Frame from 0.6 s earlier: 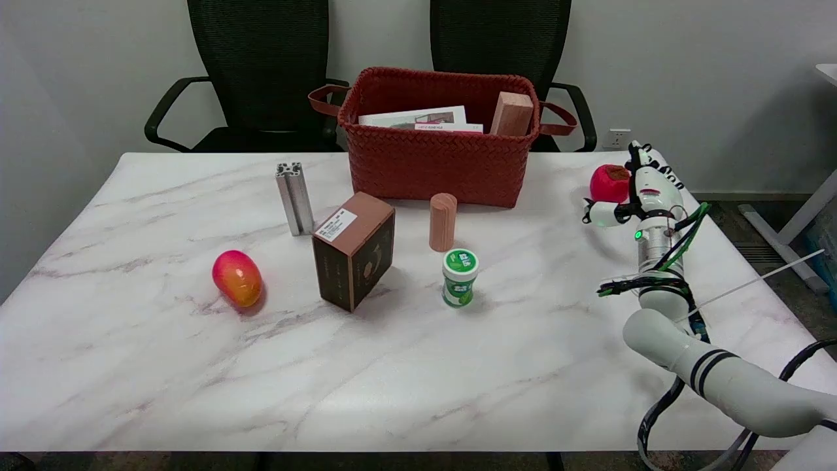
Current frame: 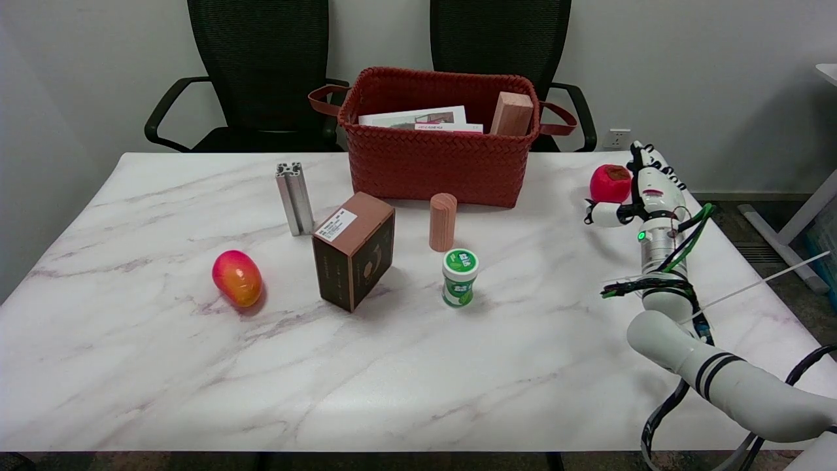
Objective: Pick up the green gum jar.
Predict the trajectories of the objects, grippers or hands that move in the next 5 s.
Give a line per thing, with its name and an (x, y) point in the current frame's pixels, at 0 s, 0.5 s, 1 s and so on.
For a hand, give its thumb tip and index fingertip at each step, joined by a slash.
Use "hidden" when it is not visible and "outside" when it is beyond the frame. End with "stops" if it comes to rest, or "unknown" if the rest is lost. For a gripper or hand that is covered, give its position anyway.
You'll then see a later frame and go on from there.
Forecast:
five-fingered robot hand: (588, 212)/(634, 147) (575, 205)/(626, 142) (561, 198)/(619, 137) (548, 191)/(611, 132) (537, 189)/(597, 131) (523, 192)/(580, 134) (506, 201)/(560, 141) (489, 224)/(535, 158) (478, 241)/(527, 167) (467, 258)/(519, 176) (457, 273)/(509, 188)

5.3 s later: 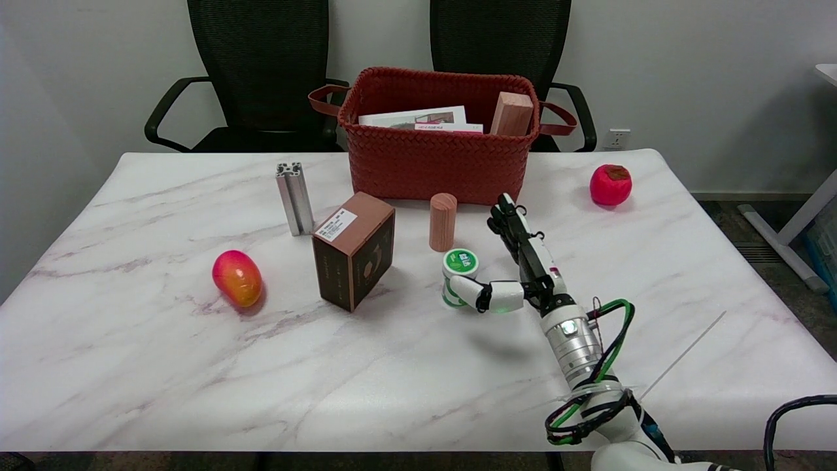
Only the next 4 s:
green gum jar: (459, 279) (459, 279) (459, 279) (459, 279) (459, 279) (463, 282) (472, 287) (478, 289) (480, 290)
five-fingered robot hand: (452, 281)/(502, 196) (446, 288)/(494, 205) (440, 289)/(485, 209) (435, 290)/(476, 212) (431, 291)/(470, 215) (433, 284)/(456, 229) (437, 272)/(445, 252) (439, 265)/(455, 255) (439, 263)/(455, 255)

